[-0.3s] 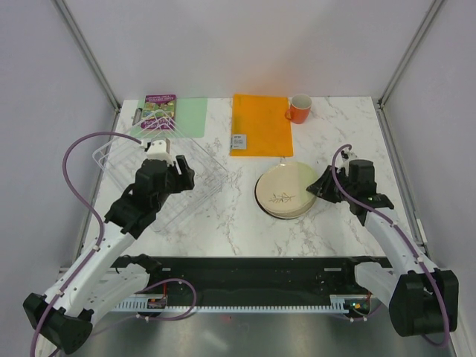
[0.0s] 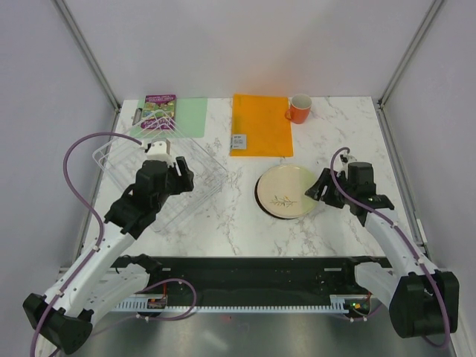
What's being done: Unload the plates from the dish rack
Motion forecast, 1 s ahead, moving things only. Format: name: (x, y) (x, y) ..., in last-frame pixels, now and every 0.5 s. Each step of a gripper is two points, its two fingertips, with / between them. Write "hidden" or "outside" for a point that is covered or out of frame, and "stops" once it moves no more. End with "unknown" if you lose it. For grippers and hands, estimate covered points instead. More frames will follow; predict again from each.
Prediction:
robot's left gripper: (172, 175)/(192, 173) (164, 174)/(191, 173) (166, 161)/(193, 161)
robot's right gripper: (307, 193)/(321, 197) (324, 174)/(348, 179) (325, 167)/(351, 170)

